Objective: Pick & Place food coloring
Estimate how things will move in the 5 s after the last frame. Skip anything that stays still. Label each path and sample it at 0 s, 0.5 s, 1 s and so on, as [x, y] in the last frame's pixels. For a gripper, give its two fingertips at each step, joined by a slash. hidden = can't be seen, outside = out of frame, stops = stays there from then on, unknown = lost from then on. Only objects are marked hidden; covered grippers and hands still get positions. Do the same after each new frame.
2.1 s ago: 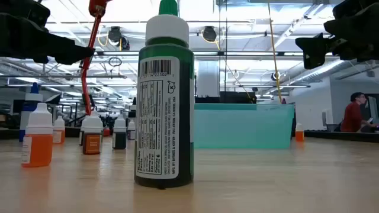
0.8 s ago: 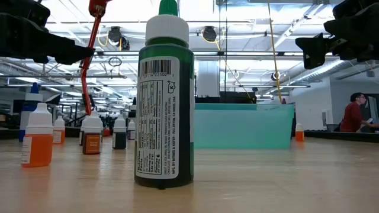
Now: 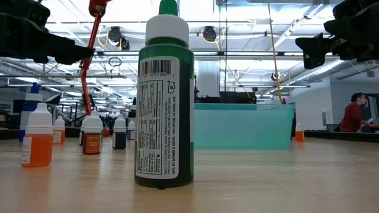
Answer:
robot's right gripper: [318, 28]/[296, 42] [318, 29]/[296, 42] [317, 29]/[296, 42] [317, 29]/[296, 42] [318, 29]/[296, 42] [317, 29]/[296, 42] [317, 29]/[296, 42] [318, 18]/[296, 38] [306, 13]/[291, 37] [292, 67]/[302, 72] [291, 102]/[302, 101]

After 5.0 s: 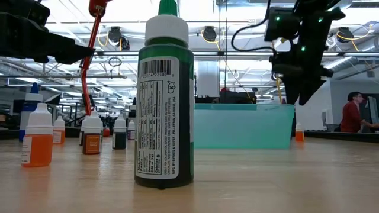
small orange food coloring bottle: [300, 133] [300, 133] [300, 133] hidden hidden hidden [209, 90] [219, 128] [221, 134] stops
robot's right gripper: [291, 102]/[302, 101] [291, 122]/[302, 118] [293, 133]/[305, 130] [292, 132]/[300, 130] [289, 129]/[291, 128] [244, 68]/[246, 69] [207, 93]/[208, 93] [215, 127]/[215, 127] [218, 126]/[220, 126] [223, 77]/[225, 77] [243, 81]/[250, 79]

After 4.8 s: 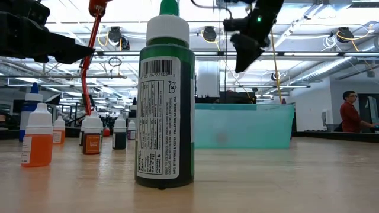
small dark food coloring bottle: hidden hidden hidden hidden hidden hidden hidden [213, 67] [213, 93] hidden hidden
robot's right gripper: [238, 71]/[243, 69] [247, 101]/[254, 100] [249, 119]/[256, 118] [251, 124]/[258, 122] [250, 124]/[256, 123] [252, 124]/[255, 123] [250, 121]/[251, 120] [224, 73]/[225, 73] [215, 80]/[216, 80] [220, 119]/[220, 119] [222, 112]/[223, 111]

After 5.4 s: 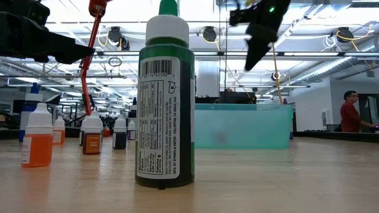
large purple food coloring bottle: [287, 120] [287, 120] [287, 120] [287, 120] [285, 118] [271, 101] [242, 62] [242, 90] [247, 116] stops
robot's right gripper: [247, 70]/[248, 69] [275, 73]/[283, 70] [283, 97]/[292, 94] [284, 118]/[294, 115] [283, 117]/[290, 115] [271, 102]/[275, 102] [228, 23]/[231, 28] [244, 90]/[244, 91] [250, 110]/[251, 109] [249, 111]/[253, 109] [236, 57]/[241, 67]

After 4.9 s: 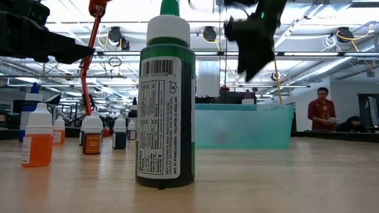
large green food coloring bottle: [166, 99] [166, 99] [166, 99] [154, 98] [146, 96] [146, 96] [149, 95] [154, 94] [196, 43] [249, 37] [267, 82]
robot's right gripper: [242, 74]/[249, 80] [249, 12]/[227, 37] [239, 44]/[207, 62] [238, 10]/[191, 49] outside/[165, 36] outside/[145, 24] [172, 32]/[139, 60] [167, 27]/[140, 53] outside/[181, 4] [255, 26]/[255, 29] [263, 72]/[262, 74]

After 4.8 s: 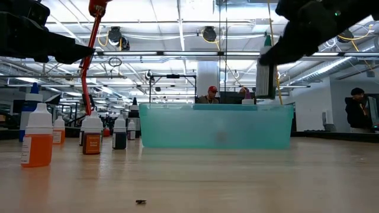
large green food coloring bottle: [266, 69] [268, 101] [270, 111] [273, 112] stops
robot's left gripper: [96, 50]/[77, 42] [96, 50]/[77, 42] [96, 50]/[77, 42] [96, 50]/[77, 42] [96, 50]/[77, 42] [96, 50]/[77, 42] [96, 50]/[77, 42] [96, 50]/[77, 42] [96, 50]/[77, 42] [96, 48]/[77, 39] [96, 36]/[78, 18]
robot's right gripper: [260, 57]/[259, 60] [260, 89]/[259, 91] [262, 103]/[260, 104] [261, 39]/[257, 56] outside outside outside/[309, 16] [323, 31]/[300, 48] [339, 27]/[308, 45] stops

